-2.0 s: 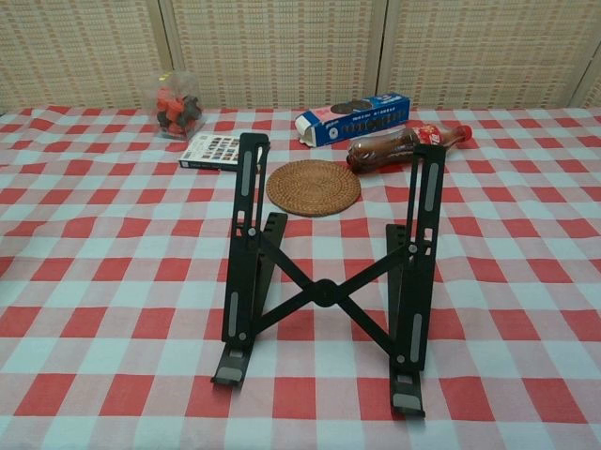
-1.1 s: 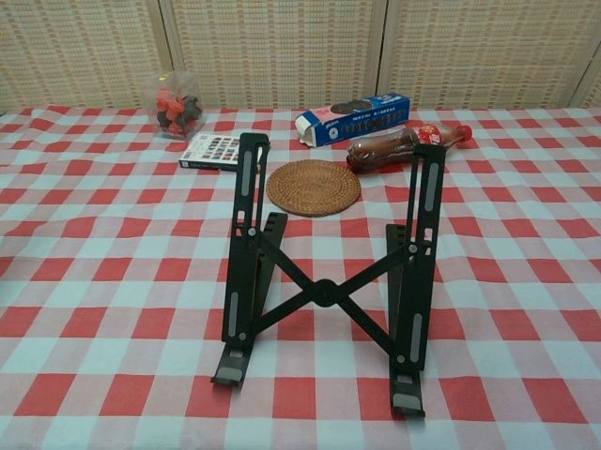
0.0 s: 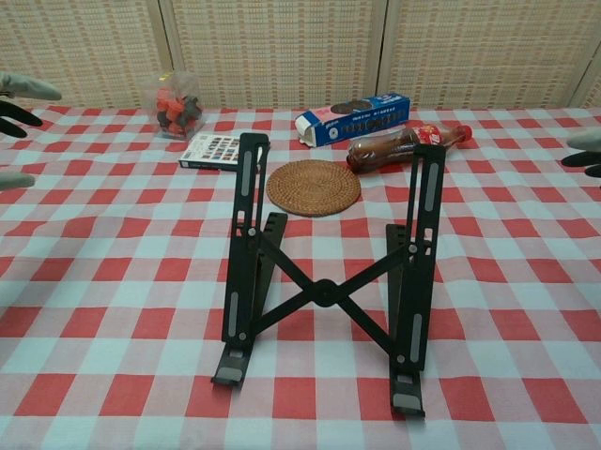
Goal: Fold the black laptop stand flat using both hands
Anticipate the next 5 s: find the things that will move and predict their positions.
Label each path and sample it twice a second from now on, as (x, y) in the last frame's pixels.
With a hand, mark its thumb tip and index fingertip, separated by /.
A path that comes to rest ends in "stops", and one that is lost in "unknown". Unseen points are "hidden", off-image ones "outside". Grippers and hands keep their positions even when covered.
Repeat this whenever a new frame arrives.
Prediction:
black laptop stand: (327, 276) (327, 276) (327, 276) (297, 274) (278, 275) (277, 276) (275, 282) (271, 291) (271, 294) (270, 297) (269, 299)
left robot hand: (33, 180)/(59, 96) (100, 45)/(158, 95) (158, 61)/(206, 113) (134, 65)/(182, 116) (122, 65)/(182, 118) (137, 69)/(212, 136) (81, 54)/(194, 143) (44, 65)/(182, 160) (43, 72)/(182, 167) (50, 78)/(185, 171) (56, 107)/(185, 178)
right robot hand: (599, 234)/(568, 142) (509, 254)/(473, 158) (429, 239)/(410, 166) (365, 227)/(360, 160) (363, 228)/(347, 158) (413, 246)/(363, 150) (454, 272)/(380, 142) (444, 303)/(371, 167) (410, 361)/(342, 218) (403, 404)/(335, 255) (406, 413)/(334, 259)

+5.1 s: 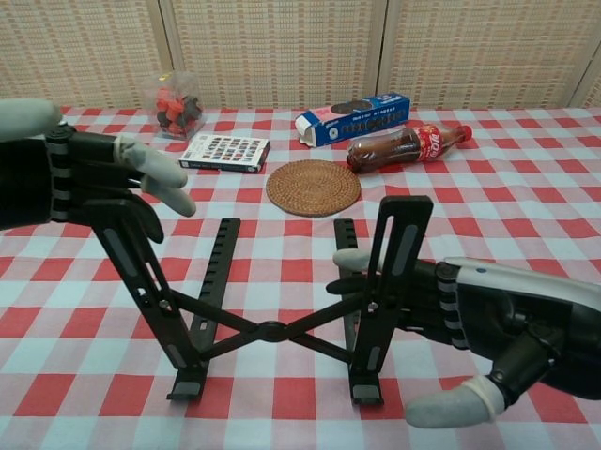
left robot hand: (57, 114)/(185, 180) (84, 269)/(181, 191) (132, 323)/(196, 256) (168, 342)/(203, 290) (176, 349)/(193, 308) (183, 338)/(188, 313) (190, 329)/(192, 315) (198, 320)/(200, 316) (195, 328)/(192, 322) (193, 326)/(199, 313) (185, 336)/(186, 325)
right robot hand: (407, 413)/(334, 258) (439, 317)/(361, 172) (458, 244)/(387, 119) (466, 253)/(396, 131) (470, 254)/(400, 135) (474, 252)/(404, 133) (475, 266)/(407, 142) (475, 288)/(411, 157) (475, 291)/(410, 159) (477, 290)/(411, 159) (478, 296)/(410, 163)

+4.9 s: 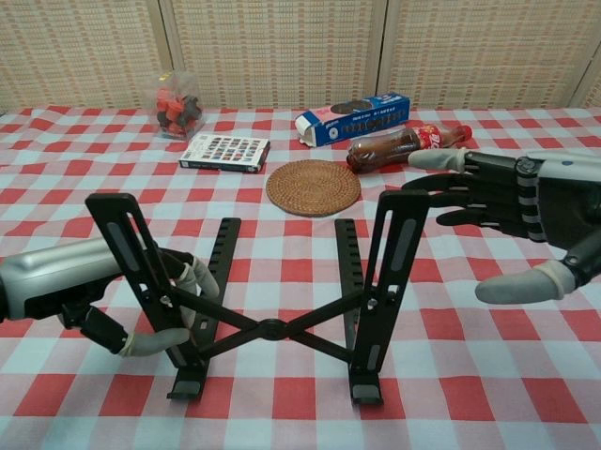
left robot hand: (187, 335)/(187, 324) (179, 341)/(183, 327) (183, 341)/(187, 328) (181, 340)/(184, 324) (176, 339)/(175, 319) (176, 339)/(174, 319) (176, 339)/(174, 319) (176, 338)/(174, 319) (177, 337)/(175, 316) (169, 327)/(201, 264) (144, 291)/(192, 211)
right robot hand: (477, 292)/(409, 159) (480, 313)/(411, 175) (456, 329)/(411, 232) (427, 325)/(391, 250) (415, 322)/(375, 257) (406, 337)/(371, 274) (385, 337)/(369, 279) (377, 337)/(368, 282) (376, 335)/(368, 284) (361, 321)/(334, 242) (347, 272)/(329, 171)

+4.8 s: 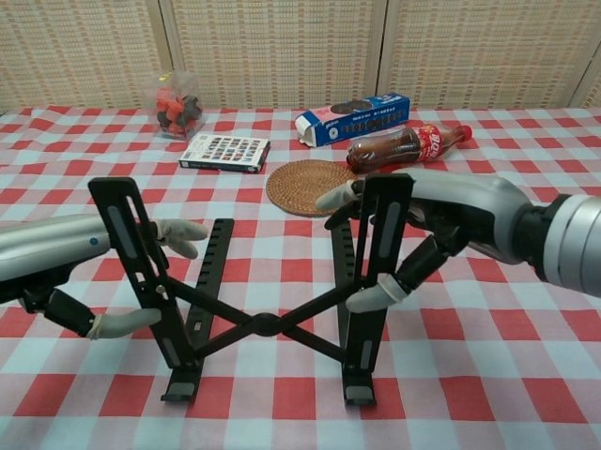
black laptop stand: (263, 292) (271, 276) (273, 296) (273, 305) (273, 305) (273, 305) (273, 305) (273, 304) (269, 302) (266, 299) (262, 304)
left robot hand: (159, 315)/(206, 233) (121, 256)/(171, 178) (117, 215)/(172, 137) (146, 228)/(205, 153) (175, 254)/(235, 182) (181, 260)/(239, 189) (183, 264)/(239, 192) (188, 269)/(240, 195) (193, 272)/(248, 198) (202, 274)/(254, 198) (211, 271)/(254, 194)
right robot hand: (348, 305)/(317, 204) (344, 223)/(347, 122) (373, 205)/(334, 70) (384, 254)/(304, 126) (390, 305)/(294, 201) (389, 320)/(294, 226) (380, 327)/(285, 240) (368, 323)/(275, 237) (358, 317)/(266, 228) (336, 308)/(245, 212) (312, 306)/(224, 204)

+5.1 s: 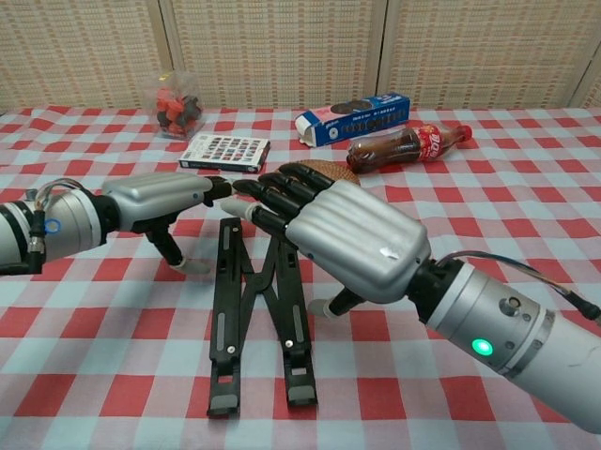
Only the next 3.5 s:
left robot hand: (209, 268)/(252, 190) (135, 221)/(183, 139) (119, 218)/(162, 135) (109, 222)/(150, 138) (107, 225)/(147, 141) (105, 220)/(144, 136) (52, 195)/(73, 109) (0, 173)/(5, 86)
right robot hand: (310, 307)/(222, 204) (338, 304)/(222, 219) (333, 311)/(200, 276) (327, 331)/(195, 311) (314, 335)/(222, 324) (307, 316)/(206, 290) (397, 240)/(304, 168) (488, 175)/(425, 67)

